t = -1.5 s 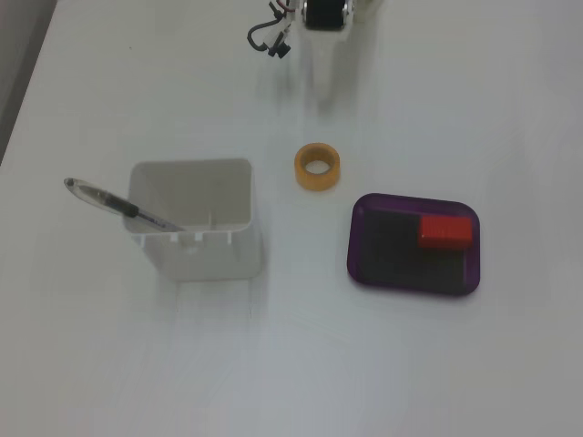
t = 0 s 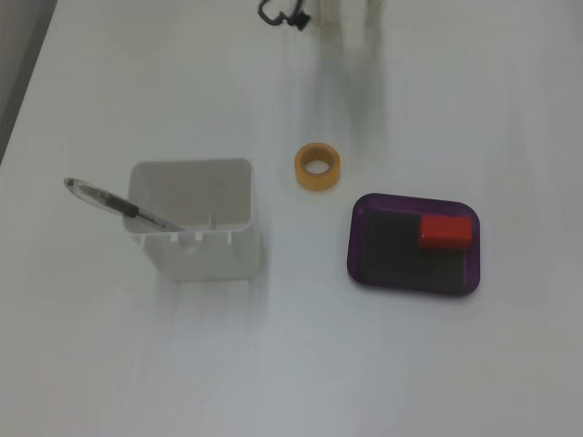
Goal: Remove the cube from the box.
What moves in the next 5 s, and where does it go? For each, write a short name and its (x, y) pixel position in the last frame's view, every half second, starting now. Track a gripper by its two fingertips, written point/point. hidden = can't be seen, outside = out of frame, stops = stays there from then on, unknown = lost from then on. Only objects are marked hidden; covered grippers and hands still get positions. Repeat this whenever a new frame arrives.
red block: (445, 232) (445, 232) (445, 232) (445, 232) (449, 228) (460, 196) (457, 123) (425, 125) (414, 139) stops
gripper: (361, 84)/(361, 84) (460, 143)/(474, 165) (467, 200)/(479, 226) (435, 212)/(443, 240) (435, 220)/(437, 226) (448, 212)/(450, 219) (444, 133)/(446, 139) (409, 129)/(411, 134) (403, 140)/(405, 145) (402, 137)/(405, 148) (419, 108)/(429, 124)

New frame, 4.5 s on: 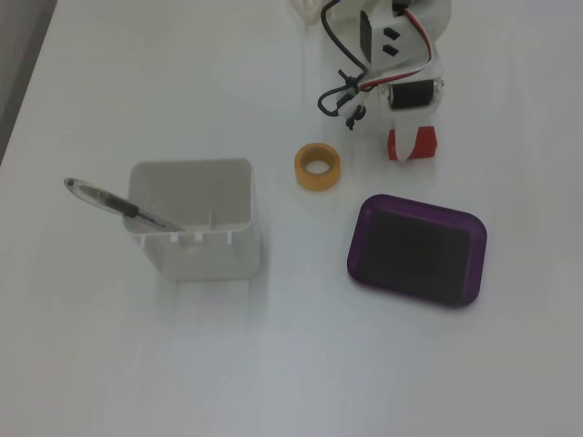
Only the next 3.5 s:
gripper: (402, 137)/(405, 148) (419, 108)/(429, 124) (347, 77)/(348, 80) (342, 101)/(342, 107) (340, 102)/(340, 102) stops

